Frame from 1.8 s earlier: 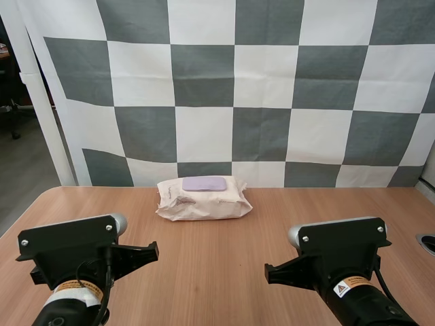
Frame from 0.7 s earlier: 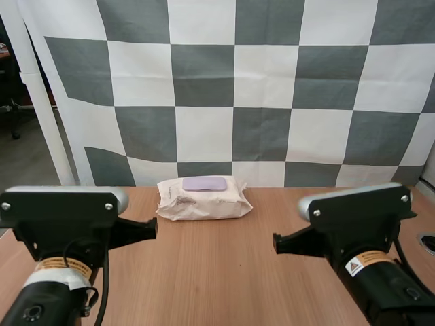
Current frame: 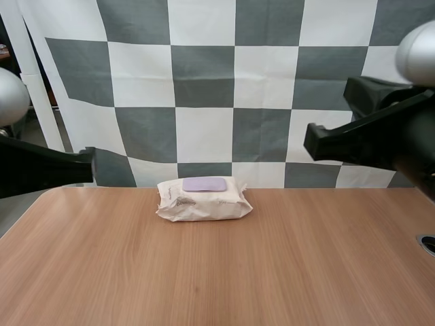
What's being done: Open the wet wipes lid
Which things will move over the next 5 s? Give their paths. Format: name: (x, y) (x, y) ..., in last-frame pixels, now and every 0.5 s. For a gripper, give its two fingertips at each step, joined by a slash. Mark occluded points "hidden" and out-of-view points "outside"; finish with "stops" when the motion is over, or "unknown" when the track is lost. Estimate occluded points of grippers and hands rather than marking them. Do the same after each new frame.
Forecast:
robot's left gripper: (17, 95)/(18, 95) outside (35, 48)/(35, 48) (139, 141)/(139, 141) (152, 189)/(152, 189) (139, 191)/(162, 209) (166, 202)/(186, 215) (168, 203)/(180, 223) (174, 191)/(186, 210) (182, 205)/(188, 212) (189, 210)/(190, 211)
robot's right gripper: (355, 84)/(355, 84) (403, 20)/(403, 20) (332, 79)/(332, 79) (290, 127)/(290, 127) (274, 123)/(274, 123) (262, 147)/(268, 141) (251, 159)/(273, 136) (249, 156)/(272, 133) (247, 156)/(270, 133) (243, 160)/(265, 136) (216, 189)/(227, 162)

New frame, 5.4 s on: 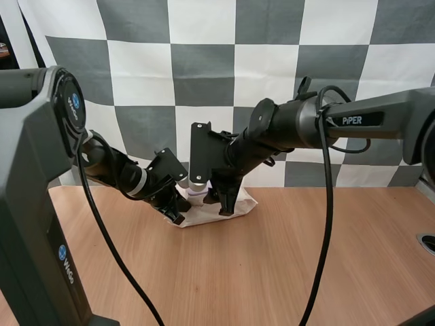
robot's right gripper: (208, 201)/(209, 171) (216, 196)/(215, 168) (217, 200)/(216, 174) (217, 197)/(216, 174) (216, 190)/(216, 186) (210, 163)/(210, 163) (208, 159)/(208, 159) (224, 192)/(224, 192) (215, 180)/(215, 180) (215, 185)/(215, 185) (215, 189)/(215, 189)

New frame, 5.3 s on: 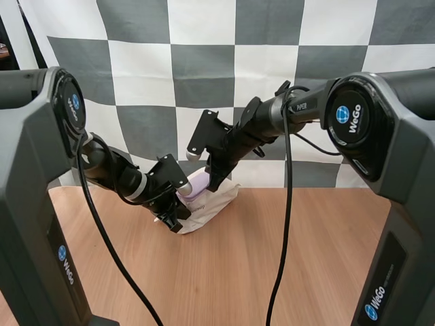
robot's left gripper: (188, 219)/(189, 219) (189, 219)/(189, 219) (189, 219)/(189, 219) (190, 222)/(190, 223) (190, 223)/(190, 223) (190, 223)/(190, 223) (194, 221)/(199, 231) (177, 172)/(188, 197) (178, 122)/(179, 122) (243, 124)/(243, 124) (197, 150)/(197, 150)
robot's right gripper: (210, 171)/(210, 171) (213, 180)/(213, 180) (217, 190)/(217, 190) (196, 177)/(196, 177) (195, 168)/(195, 168) (193, 176)/(193, 176) (195, 128)/(195, 128) (230, 82)/(230, 82) outside (306, 9)/(306, 9) (342, 59)/(342, 59)

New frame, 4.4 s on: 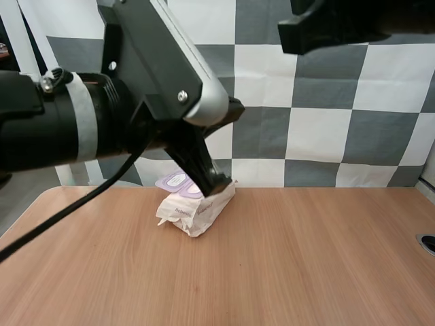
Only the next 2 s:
robot's left gripper: (245, 113)/(245, 113) (206, 144)/(207, 144) (167, 187)/(167, 187) (118, 198)/(118, 198) (137, 226)/(138, 226)
robot's right gripper: outside (344, 42)/(344, 42) (330, 100)/(330, 100) (295, 214)/(295, 214) (298, 239)/(298, 239)

